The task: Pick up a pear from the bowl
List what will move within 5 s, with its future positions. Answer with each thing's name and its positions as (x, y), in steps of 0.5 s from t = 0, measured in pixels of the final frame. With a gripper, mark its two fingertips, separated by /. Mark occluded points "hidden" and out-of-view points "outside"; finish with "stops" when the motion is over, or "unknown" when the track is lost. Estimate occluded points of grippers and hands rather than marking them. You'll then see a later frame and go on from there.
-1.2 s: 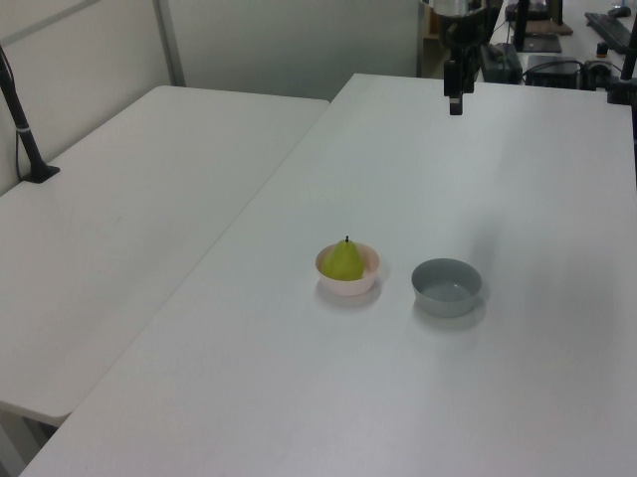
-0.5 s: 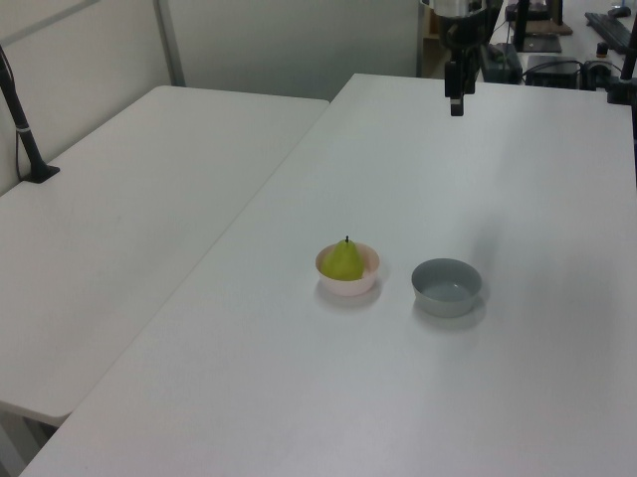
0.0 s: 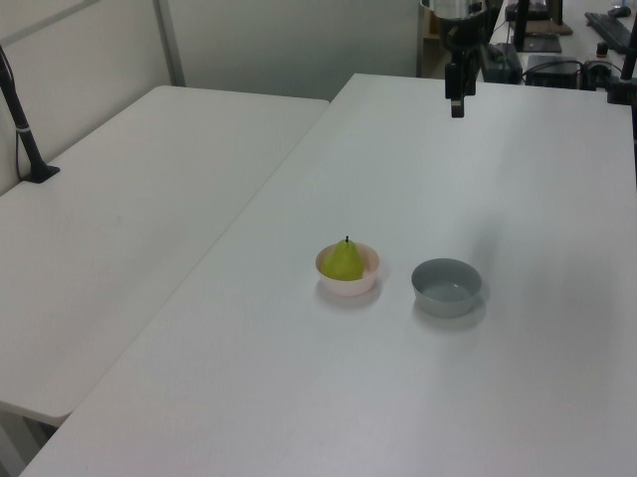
green pear: (343, 262) (343, 262) (343, 262) (343, 262) (343, 262) (343, 262) (340, 262) (335, 240) (349, 188) (395, 148) (421, 159)
gripper: (470, 97)/(459, 117) (453, 102)/(445, 123) (392, 150)/(378, 172) (349, 196)/(329, 220) (349, 216)/(333, 242) (355, 247)/(341, 276) (352, 256)/(343, 276) (348, 243)/(339, 261) (359, 177)/(349, 192) (414, 133)/(408, 145) (437, 143)/(431, 157)

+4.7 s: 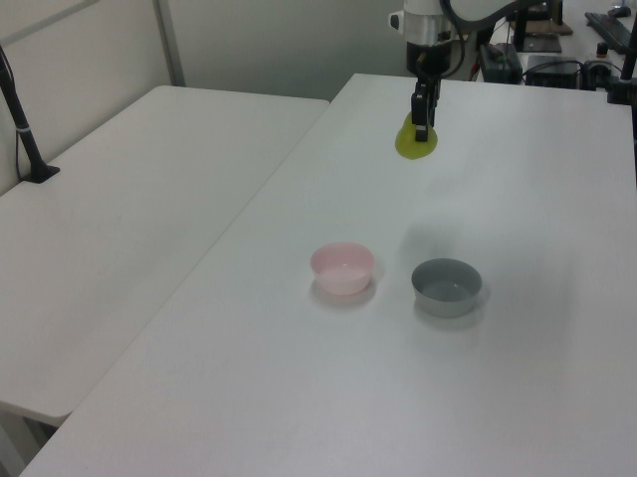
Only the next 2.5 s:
green pear: (416, 137) (424, 172) (428, 197) (430, 200) stops
gripper: (429, 128)/(423, 140) (434, 163)/(430, 178) (436, 184)/(433, 199) (437, 175)/(432, 200) (436, 135)/(428, 160) (466, 84)/(455, 103)

